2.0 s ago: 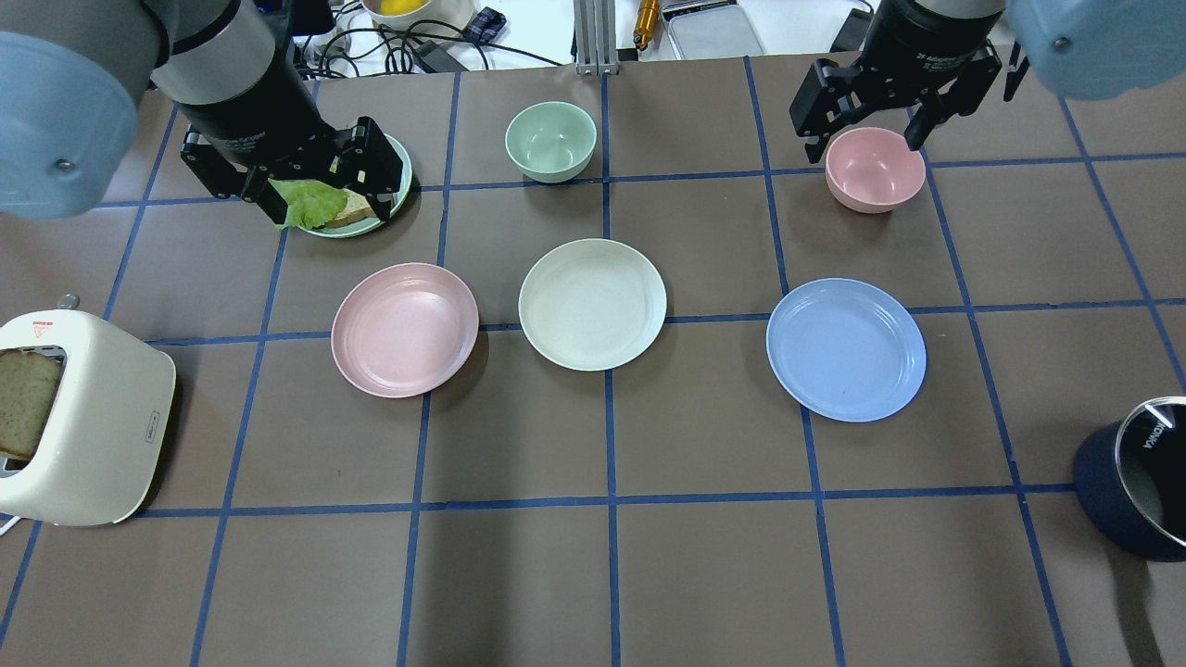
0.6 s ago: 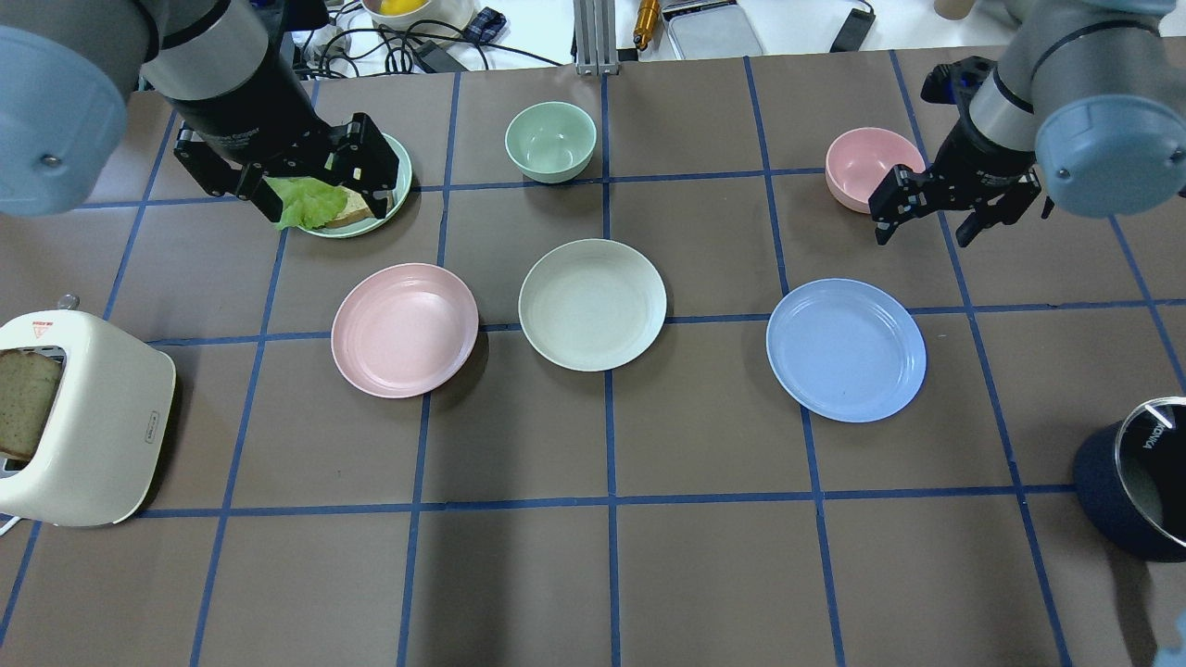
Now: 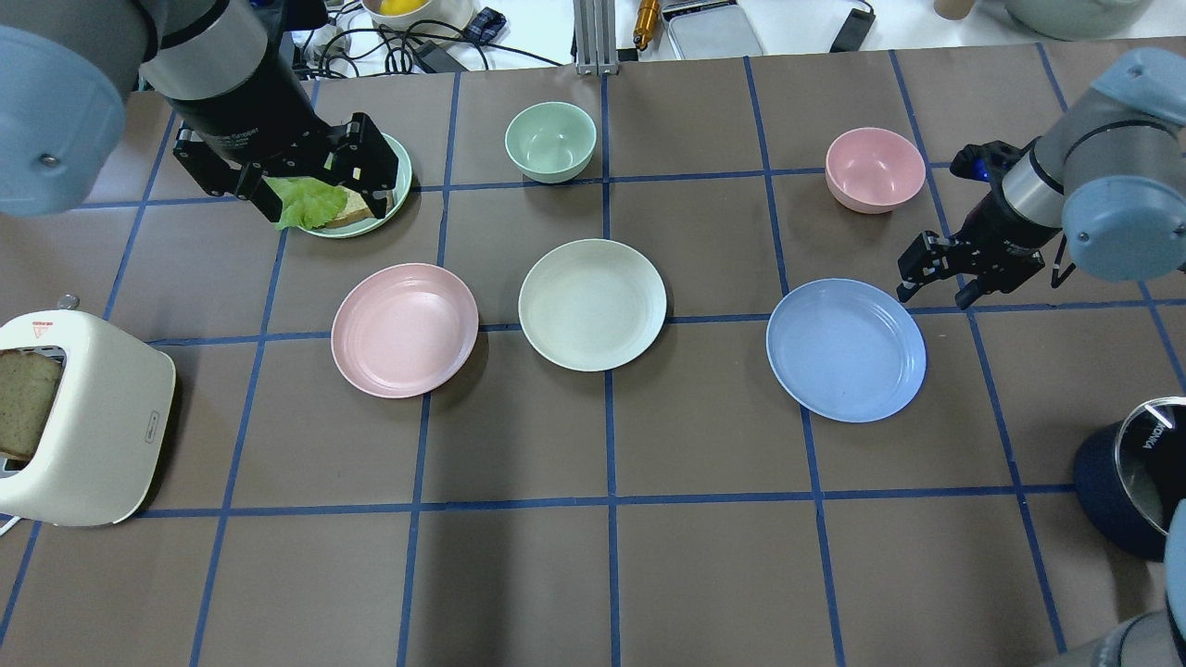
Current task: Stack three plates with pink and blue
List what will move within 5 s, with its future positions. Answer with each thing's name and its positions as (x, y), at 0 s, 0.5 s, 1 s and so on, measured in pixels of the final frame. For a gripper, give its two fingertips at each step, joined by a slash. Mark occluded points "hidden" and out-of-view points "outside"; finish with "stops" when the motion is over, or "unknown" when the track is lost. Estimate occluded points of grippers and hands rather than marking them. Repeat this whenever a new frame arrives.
pink plate: (404, 330) (404, 330) (404, 330) (404, 330) (404, 330) (404, 330) (404, 330) (403, 336) (393, 316) (391, 293) (490, 256)
blue plate: (845, 348) (845, 348) (845, 348) (845, 348) (845, 348) (845, 345) (843, 333) (846, 326) (851, 315) (855, 306) (867, 282)
robot's left gripper: (283, 213)/(379, 209) (283, 213)/(379, 210) (283, 213)/(379, 210) (286, 217)/(381, 213) (345, 281)/(431, 284) (411, 365)/(482, 373) (426, 372)/(480, 392) (443, 379)/(466, 389) (445, 351)/(448, 352) (473, 276)/(477, 277) (571, 253)/(574, 253)
robot's right gripper: (901, 296)/(955, 303) (899, 321)/(948, 330) (895, 327)/(943, 336) (894, 330)/(941, 339) (895, 334)/(938, 341) (905, 339)/(920, 341) (914, 335)/(918, 336) (919, 329)/(921, 329) (927, 314)/(929, 314) (932, 304)/(934, 305) (942, 285)/(944, 285)

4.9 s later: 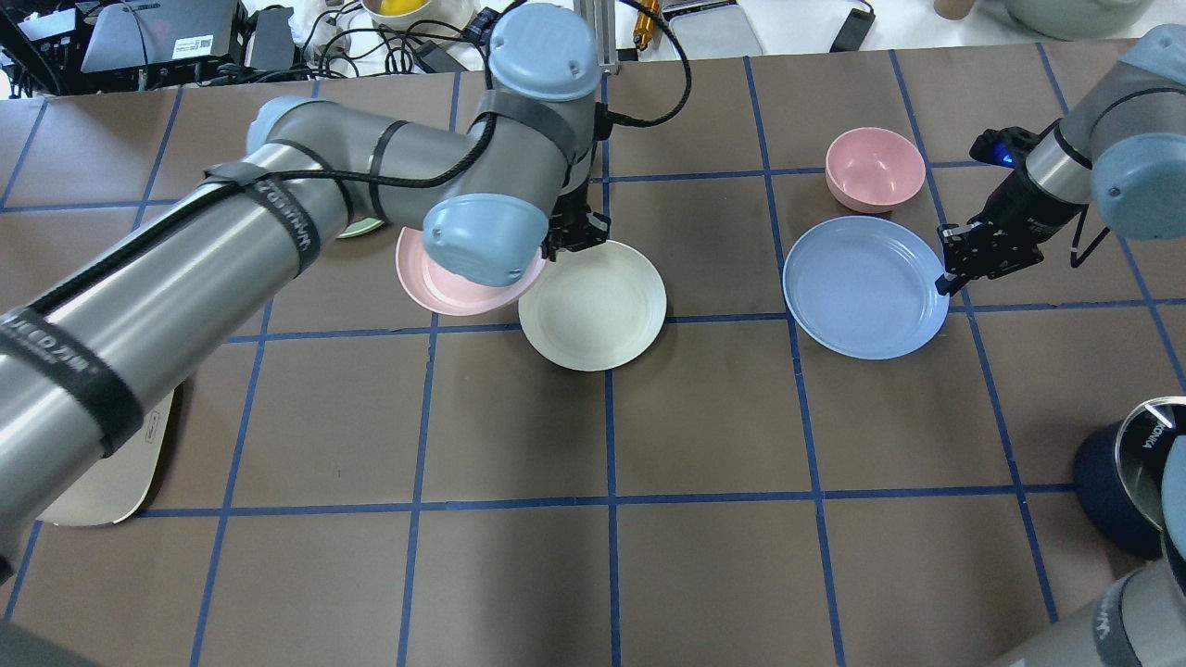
pink plate: (471, 250) (560, 278) (581, 292) (592, 305) stops
blue plate: (865, 287) (874, 262) (863, 259) (850, 259) (782, 258) (710, 256) (648, 273) (606, 292) (601, 295) stops
robot's left gripper: (543, 251)/(546, 252) (638, 271)/(641, 271) (655, 294)/(658, 295) (635, 269)/(668, 273) (501, 204)/(579, 211) (374, 176)/(463, 173) (336, 178)/(431, 174) (326, 210)/(421, 206) (306, 215)/(402, 209) stops
robot's right gripper: (940, 290)/(942, 291) (950, 265)/(952, 265) (946, 262)/(948, 262) (928, 262)/(930, 263) (859, 263)/(861, 263) (756, 266)/(758, 267) (690, 289)/(693, 290) (680, 296)/(691, 299) (696, 212)/(760, 226) (818, 111)/(901, 113) (826, 85)/(923, 80)

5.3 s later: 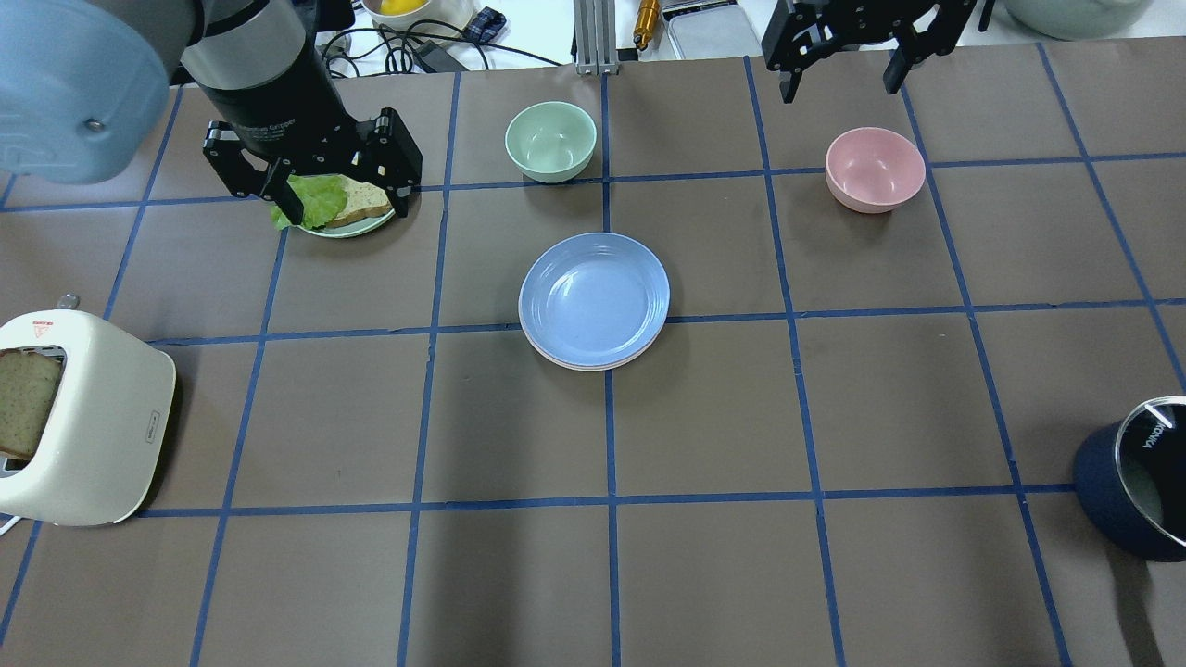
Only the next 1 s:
robot's right gripper: (789, 97)/(883, 89) (787, 130)/(881, 123) (797, 126)/(890, 119)

